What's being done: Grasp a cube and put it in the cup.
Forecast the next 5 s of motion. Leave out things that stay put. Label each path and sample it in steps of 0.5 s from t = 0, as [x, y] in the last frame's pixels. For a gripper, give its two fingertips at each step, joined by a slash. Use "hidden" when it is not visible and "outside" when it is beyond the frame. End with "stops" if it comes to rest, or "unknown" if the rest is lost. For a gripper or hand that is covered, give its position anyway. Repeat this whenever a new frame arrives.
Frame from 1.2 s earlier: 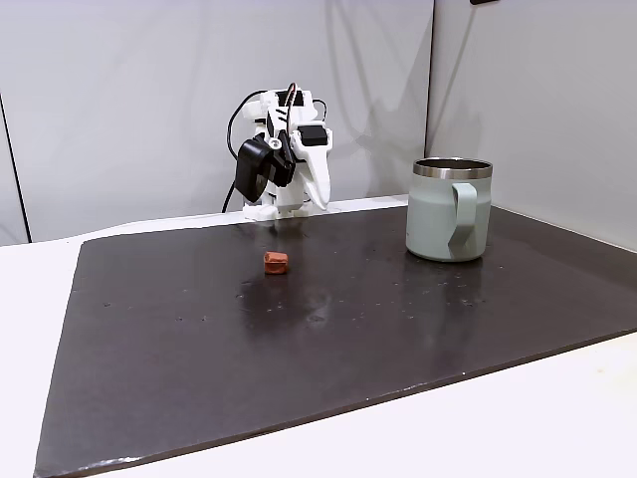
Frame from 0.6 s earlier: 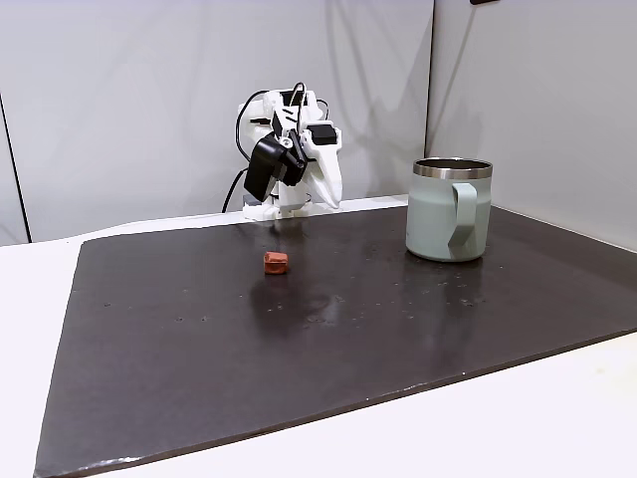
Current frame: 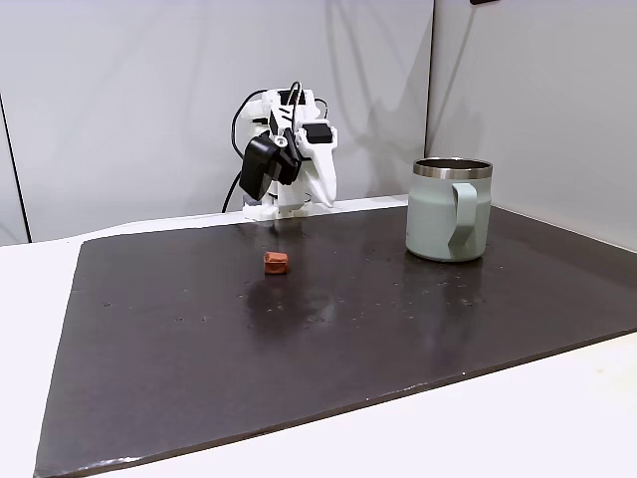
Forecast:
gripper: [330, 208]/[330, 208] [332, 166]/[332, 166] [305, 138]/[305, 138] [280, 168]/[280, 168] [280, 196]/[280, 196] [284, 199]/[284, 199] [283, 207]/[289, 213] [272, 226]/[277, 236] [269, 246]/[274, 259] [267, 265]/[272, 280] [269, 269]/[274, 282]

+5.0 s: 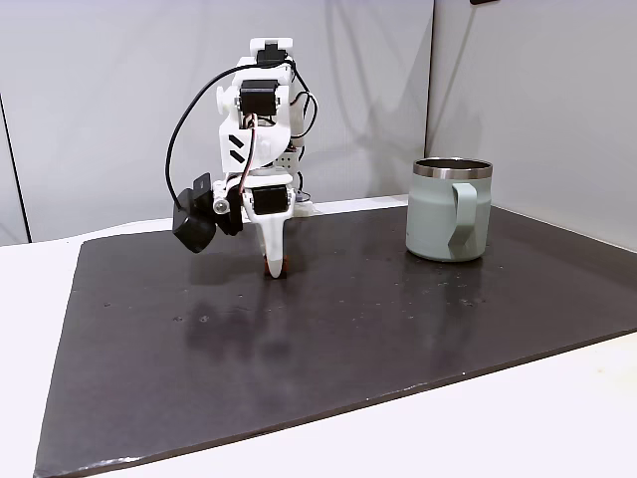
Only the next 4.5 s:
small red-orange cube: [276, 263] [273, 262] [281, 223] [300, 153] [347, 112] [406, 99] [450, 109] hidden hidden hidden
gripper: [269, 269]/[274, 282] [273, 268]/[275, 275] [277, 242]/[279, 247] [299, 152]/[302, 150] [327, 131]/[332, 127] [407, 111]/[415, 105] [444, 118]/[455, 113] [451, 118]/[461, 113] [450, 121]/[479, 107] [449, 121]/[478, 107]

